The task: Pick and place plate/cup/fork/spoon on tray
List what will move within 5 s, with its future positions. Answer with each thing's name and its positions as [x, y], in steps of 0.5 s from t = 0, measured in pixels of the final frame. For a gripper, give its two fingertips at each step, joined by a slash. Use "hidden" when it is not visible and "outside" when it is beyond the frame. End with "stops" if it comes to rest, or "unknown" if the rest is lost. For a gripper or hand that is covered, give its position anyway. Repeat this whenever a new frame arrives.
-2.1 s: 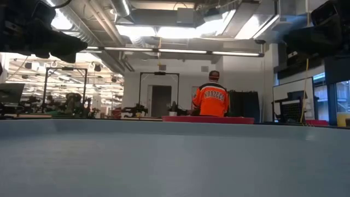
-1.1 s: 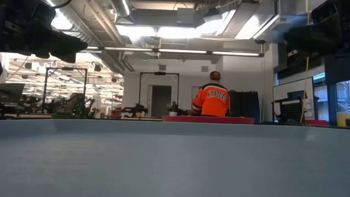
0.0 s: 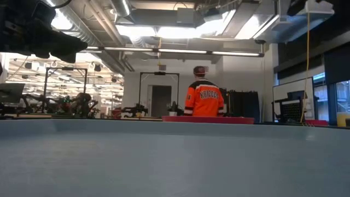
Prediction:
robot's right gripper: outside [237, 29]/[239, 30] [228, 45]/[230, 45] [230, 87]/[232, 87] [228, 104]/[230, 104] [227, 105]/[229, 105] [227, 105]/[229, 105] [227, 105]/[229, 105] [228, 107]/[232, 108] [227, 114]/[231, 116] [229, 115]/[232, 116]

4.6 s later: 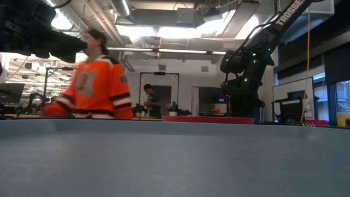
red plate: [208, 122] [209, 122] [203, 108] [189, 87] [182, 84] [175, 82] [175, 142] [177, 138] stops
robot's right gripper: [227, 115]/[232, 116] [230, 116]/[232, 116] [218, 105]/[218, 105] [207, 69]/[207, 70] [213, 85]/[213, 85] [212, 108]/[212, 109] [215, 106]/[217, 108] [213, 88]/[215, 90] [273, 84]/[277, 85] [317, 83]/[326, 85] [337, 108]/outside

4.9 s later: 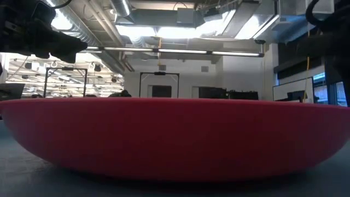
robot's right gripper: [339, 105]/outside [326, 115]/[339, 115] [326, 135]/[339, 136] [329, 135]/[340, 136] [333, 135]/[334, 136] [334, 111]/[334, 111] [301, 94]/[302, 95] [317, 120]/[318, 121] [329, 124]/[334, 125] [333, 126]/[338, 127] [330, 126]/[341, 127]

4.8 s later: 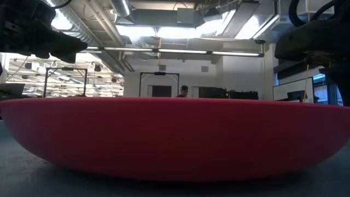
robot's right gripper: [338, 128]/[344, 128] [336, 120]/[349, 121] outside outside outside outside outside outside [291, 88]/[291, 89] [292, 118]/[293, 118] [296, 129]/[301, 130]

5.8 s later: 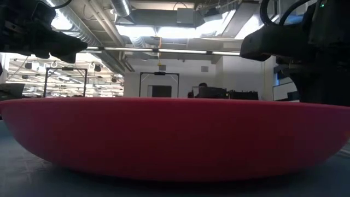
robot's right gripper: [295, 124]/[301, 125] [280, 52]/[282, 52] [245, 26]/[246, 25] [229, 75]/[229, 76] [262, 50]/[259, 52] [282, 45]/[278, 47] [291, 46]/[287, 48] [311, 42]/[306, 46] outside outside outside

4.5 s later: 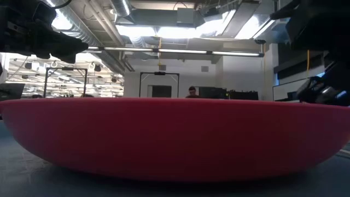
robot's right gripper: outside outside outside outside [326, 40]/[320, 44] [305, 63]/[301, 66] [295, 56]/[291, 57] [311, 28]/[306, 30] [293, 31]/[290, 32] stops

